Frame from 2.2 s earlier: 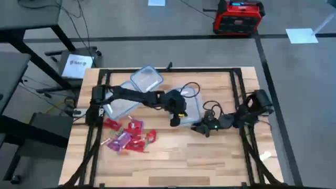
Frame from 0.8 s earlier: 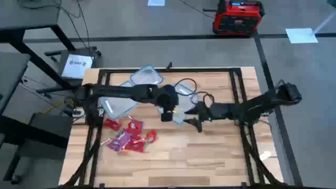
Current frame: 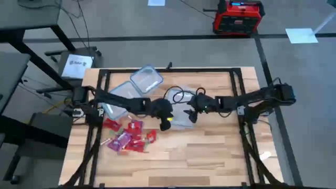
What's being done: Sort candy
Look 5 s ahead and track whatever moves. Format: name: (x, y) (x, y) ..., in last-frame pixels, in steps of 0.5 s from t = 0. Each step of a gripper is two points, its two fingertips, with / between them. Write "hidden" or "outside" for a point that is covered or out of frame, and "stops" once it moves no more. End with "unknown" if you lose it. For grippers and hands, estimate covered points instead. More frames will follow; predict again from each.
clear lid with blue rim: (181, 108) (181, 112) (180, 111) (173, 117) (175, 114) (176, 113) (176, 114) (175, 116) (174, 117) (173, 119) (171, 121)
clear plastic container base: (181, 109) (181, 112) (180, 112) (173, 118) (175, 115) (176, 114) (176, 115) (175, 116) (174, 118) (173, 119) (171, 121)
robot's left gripper: (174, 118)/(174, 118) (172, 115)/(172, 115) (172, 114)/(172, 114) (180, 125)/(180, 125) (178, 120)/(178, 120) (180, 118)/(180, 118) (181, 121)/(181, 121) (181, 121)/(181, 121) (182, 121)/(182, 121) stops
robot's right gripper: (184, 110)/(187, 103) (182, 117)/(184, 110) (184, 125)/(186, 118) (188, 109)/(191, 102) (194, 139)/(195, 135) (193, 125)/(195, 120) (187, 124)/(188, 119) (185, 126)/(185, 121) (187, 125)/(185, 120) (191, 130)/(190, 125) (192, 127)/(192, 122)

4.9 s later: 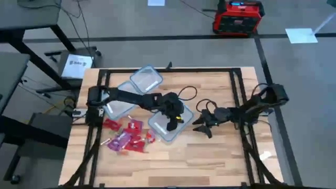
clear lid with blue rim: (171, 121) (170, 119) (173, 120) (173, 124) (174, 125) (172, 119) (168, 114) stops
clear plastic container base: (171, 122) (170, 120) (173, 121) (173, 124) (174, 125) (172, 119) (168, 115) stops
robot's left gripper: (184, 123)/(184, 123) (173, 128)/(173, 128) (175, 128)/(175, 128) (180, 128)/(180, 128) (181, 125)/(181, 125) (184, 122)/(184, 122) (176, 120)/(176, 120) (172, 122)/(172, 122) (168, 132)/(168, 132) (163, 129)/(163, 129) (163, 129)/(163, 129)
robot's right gripper: (192, 129)/(192, 124) (189, 126)/(190, 121) (189, 127)/(189, 121) (190, 130)/(189, 126) (194, 137)/(192, 135) (196, 133)/(194, 131) (200, 132)/(195, 128) (185, 129)/(182, 122) (187, 130)/(185, 121) (188, 130)/(186, 121) (182, 126)/(180, 120)

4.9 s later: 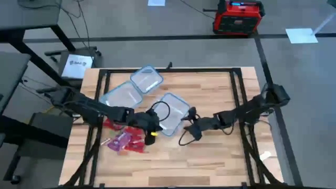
clear lid with blue rim: (169, 114) (171, 108) (174, 102) (180, 96) (199, 90) (207, 94) (208, 98) stops
robot's left gripper: (163, 129)/(163, 129) (163, 129)/(163, 129) (162, 123)/(162, 123) (149, 95)/(149, 95) (149, 95)/(149, 95) (151, 99)/(151, 99) (151, 99)/(151, 99) (150, 100)/(150, 100) (151, 109)/(151, 109) stops
robot's right gripper: (183, 127)/(181, 120) (178, 120)/(178, 120) (176, 112)/(176, 112) (190, 92)/(190, 92) (209, 77)/(209, 77) (208, 92)/(208, 92) (215, 82)/(215, 82) (216, 79)/(219, 76) (187, 100)/(189, 97) (180, 103)/(182, 100) (181, 106)/(182, 105)

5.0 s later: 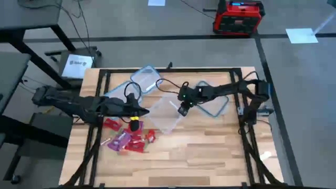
clear plastic container base: (165, 112) (191, 100) (203, 92) (206, 94) stops
large lidded clear container: (121, 100) (121, 100) (121, 100) (121, 100) (122, 101) (128, 106) (136, 109) (144, 109) (152, 116) (157, 126) (162, 122)
robot's left gripper: (149, 111)/(149, 111) (149, 111)/(149, 111) (149, 111)/(149, 111) (149, 111)/(149, 111) (139, 98)/(139, 98) (136, 103)/(136, 103) (153, 121)/(153, 121) (137, 107)/(137, 107) (158, 123)/(158, 123) (158, 122)/(158, 122) (163, 126)/(163, 126)
robot's right gripper: (181, 106)/(182, 105) (205, 88)/(205, 88) (217, 84)/(217, 84) (220, 87)/(222, 86) (209, 95)/(212, 92) (198, 114)/(199, 110) (194, 118)/(194, 113) (193, 118)/(194, 114) (195, 119)/(196, 116) (191, 120)/(191, 116) (186, 136)/(186, 130)

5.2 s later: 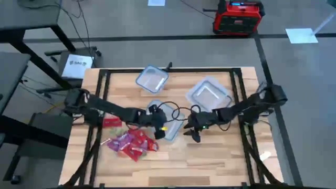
large lidded clear container: (163, 120) (161, 120) (155, 126) (156, 123) (155, 115) (151, 118) (148, 119) (149, 116) (154, 114) stops
robot's left gripper: (164, 122)/(164, 122) (164, 124)/(164, 124) (156, 129)/(156, 129) (154, 129)/(154, 129) (157, 125)/(157, 125) (152, 139)/(152, 139) (141, 134)/(141, 134) (144, 130)/(144, 130) (142, 128)/(142, 128) (156, 120)/(156, 120) (158, 121)/(158, 121)
robot's right gripper: (184, 134)/(184, 129) (177, 129)/(178, 123) (176, 135)/(175, 129) (176, 136)/(175, 130) (177, 127)/(177, 121) (173, 128)/(173, 122) (168, 130)/(168, 124) (170, 135)/(169, 129) (170, 134)/(169, 128) (170, 128)/(170, 123) (170, 128)/(169, 122)

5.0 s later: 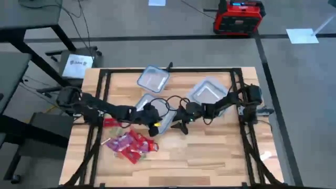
robot's left gripper: (158, 121)/(158, 121) (158, 123)/(158, 123) (159, 123)/(159, 123) (159, 125)/(159, 125) (159, 125)/(159, 125) (159, 123)/(159, 123) (158, 122)/(158, 122) (139, 112)/(139, 112) (151, 122)/(151, 122) (160, 116)/(160, 116) (164, 120)/(164, 120)
robot's right gripper: (170, 128)/(169, 122) (168, 129)/(166, 125) (176, 130)/(175, 126) (172, 121)/(172, 118) (173, 127)/(171, 124) (175, 135)/(173, 133) (173, 126)/(172, 122) (163, 122)/(163, 118) (173, 106)/(173, 102) (184, 131)/(183, 127) (176, 127)/(176, 126)

